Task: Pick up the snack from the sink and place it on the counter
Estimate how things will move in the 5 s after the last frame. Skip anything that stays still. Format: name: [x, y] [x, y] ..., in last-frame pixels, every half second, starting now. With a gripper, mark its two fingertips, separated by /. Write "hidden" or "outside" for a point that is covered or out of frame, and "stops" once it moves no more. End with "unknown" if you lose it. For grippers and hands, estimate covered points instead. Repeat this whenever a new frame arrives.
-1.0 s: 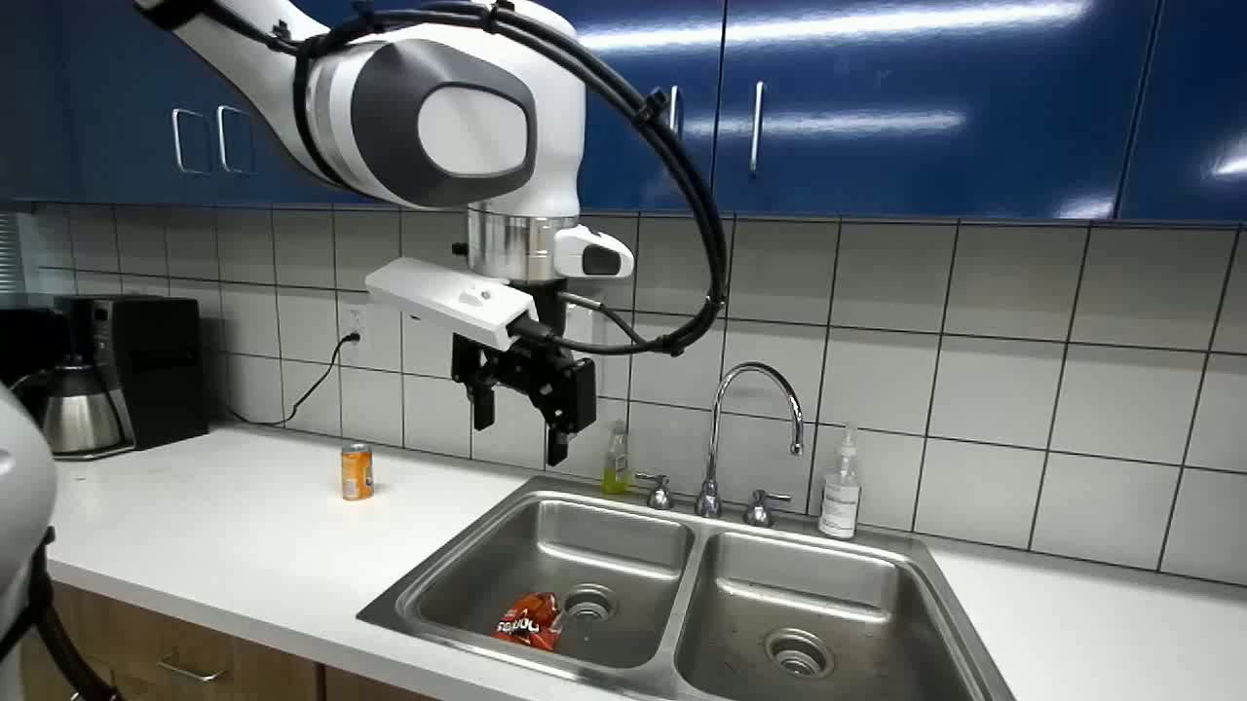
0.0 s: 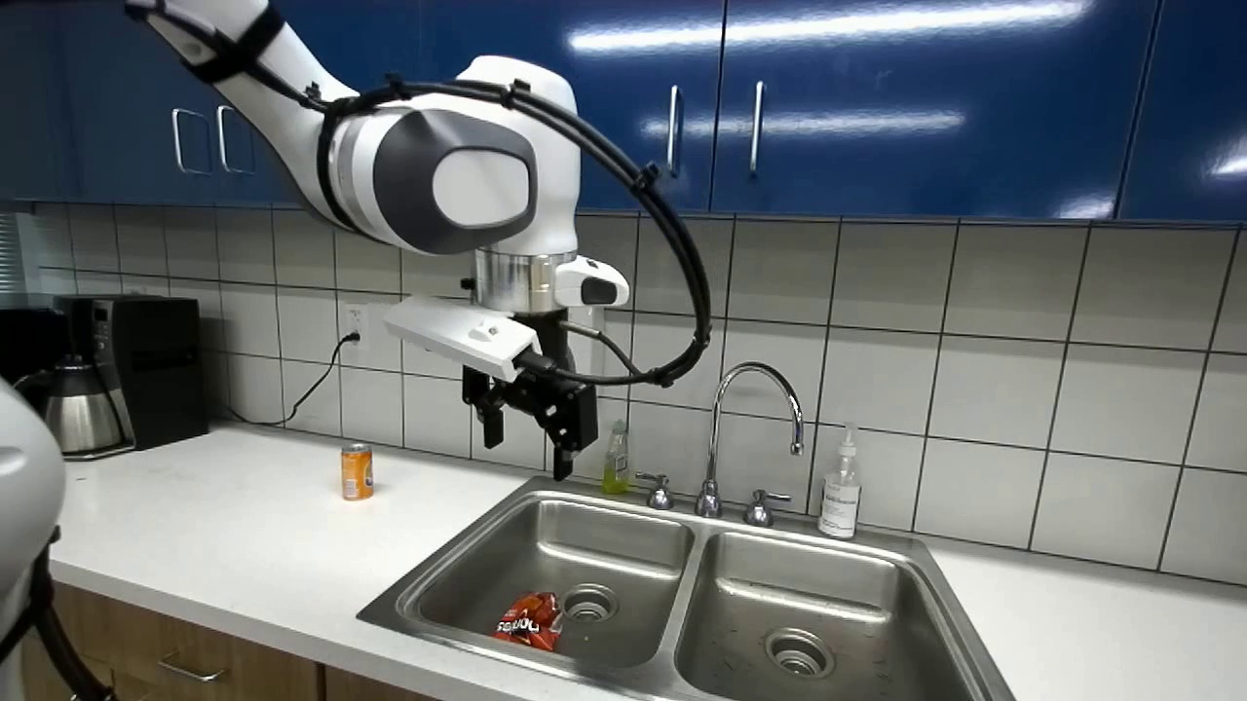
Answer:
red chip bag: [528, 625] [528, 625] [528, 625] [528, 625] [528, 625] [529, 626] [532, 627] [534, 628] [537, 622] [540, 615] [541, 599]
gripper: [564, 474]/[497, 448] [542, 521]/[486, 496] [545, 578]/[495, 553] [562, 598]/[515, 577] [565, 605]/[520, 587] [552, 619]/[509, 602] [550, 628]/[508, 614] [542, 631]/[521, 624] [536, 623]/[534, 622] [537, 619]/[536, 618] [542, 597]/[541, 597]

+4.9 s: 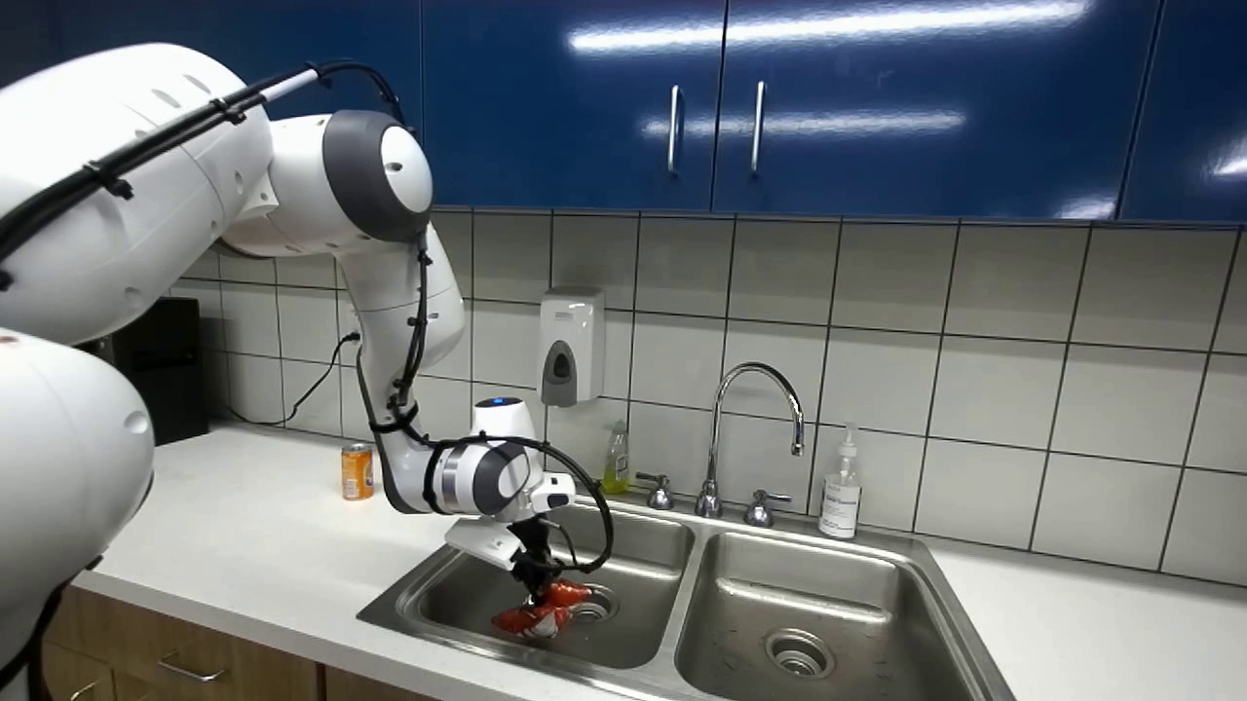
red chip bag: [542, 609] [540, 569] [519, 536] [454, 525] [372, 535] [321, 539] [315, 542] [318, 545] [324, 553] stops
gripper: [540, 606]/[540, 605] [546, 570]/[545, 570] [523, 525]/[523, 525] [453, 519]/[453, 519] [373, 529]/[372, 529] [319, 532]/[319, 532] [311, 536]/[310, 536] [316, 539]/[315, 539] [330, 538]/[307, 537] [342, 533]/[289, 530] [375, 507]/[323, 500]

